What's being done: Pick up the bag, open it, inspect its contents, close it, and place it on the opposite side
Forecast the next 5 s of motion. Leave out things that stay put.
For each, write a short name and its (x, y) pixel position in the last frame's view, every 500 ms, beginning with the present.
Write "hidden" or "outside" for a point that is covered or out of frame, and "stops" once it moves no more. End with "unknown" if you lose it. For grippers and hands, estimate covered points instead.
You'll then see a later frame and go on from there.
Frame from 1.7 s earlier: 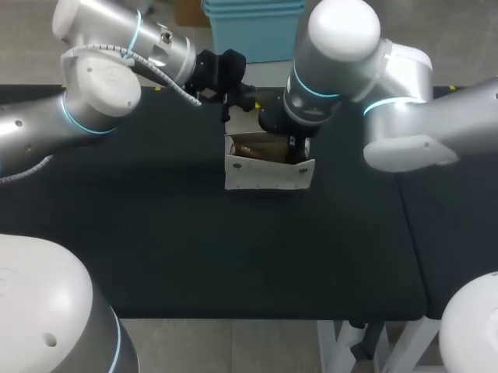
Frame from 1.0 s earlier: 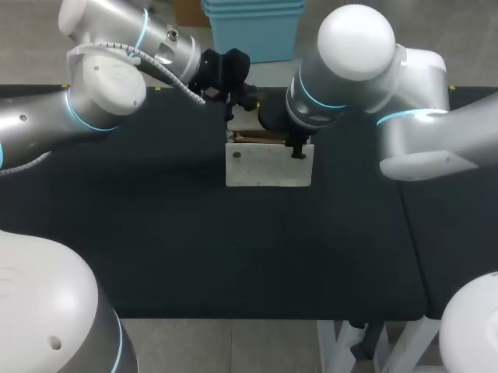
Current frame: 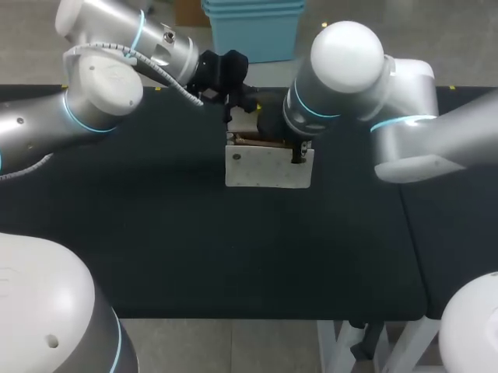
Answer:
white handbag: (269, 145) (268, 146) (267, 147) (267, 147) (267, 148) (267, 147) (265, 148) (263, 153) (261, 158) (257, 163) (250, 166)
robot's left gripper: (261, 104) (260, 105) (258, 105) (258, 105) (258, 105) (257, 105) (259, 103) (255, 108) (258, 118) (255, 126) (248, 127)
robot's right gripper: (289, 137) (287, 145) (286, 149) (285, 150) (285, 149) (285, 146) (284, 124) (297, 122) (296, 141) (291, 146) (290, 162)

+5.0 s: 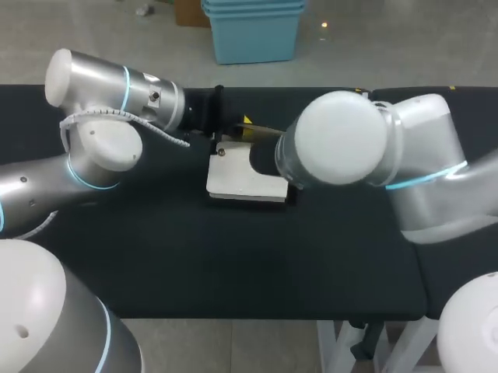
white handbag: (250, 166) (249, 173) (250, 173) (250, 173) (248, 176) (248, 176) (249, 176) (248, 178) stops
robot's left gripper: (248, 127) (248, 141) (247, 141) (248, 139) (247, 142) (246, 143) (248, 144) (245, 152) (240, 151) (239, 148) (237, 162)
robot's right gripper: (290, 162) (276, 191) (271, 200) (272, 202) (272, 195) stops

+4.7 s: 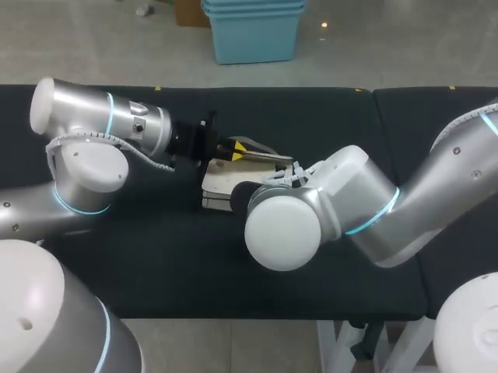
robot's left gripper: (240, 151) (237, 165) (235, 169) (237, 170) (240, 170) (238, 167) (237, 159) (229, 152) (219, 151) (219, 153) (230, 145)
robot's right gripper: (272, 195) (272, 195) (272, 195) (273, 195) (273, 196) (273, 195) (274, 196) (273, 196) (281, 176) (289, 167) (298, 161)

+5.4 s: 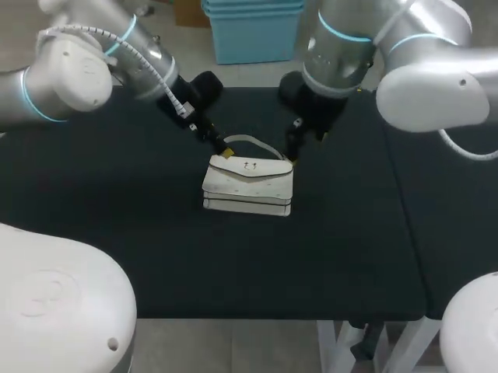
robot's left gripper: (221, 141) (210, 143) (208, 152) (199, 157) (206, 161) (213, 163) (218, 165) (216, 167) (217, 167) (216, 169) (209, 163)
robot's right gripper: (307, 147) (307, 150) (311, 154) (308, 161) (295, 169) (290, 173) (287, 176) (287, 177) (289, 177) (289, 177) (295, 175)

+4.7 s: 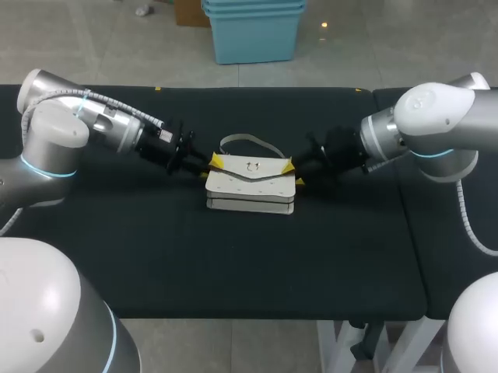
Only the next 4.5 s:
white handbag: (251, 182) (251, 182) (250, 182) (255, 179) (271, 175) (295, 166) (323, 154) (348, 143) (366, 135) (384, 127)
robot's left gripper: (215, 168) (203, 163) (187, 162) (178, 165) (162, 154) (163, 149) (148, 141) (134, 135) (121, 121) (114, 116)
robot's right gripper: (291, 176) (296, 177) (292, 186) (290, 186) (317, 175) (318, 174) (346, 160) (391, 143) (403, 136) (417, 128)

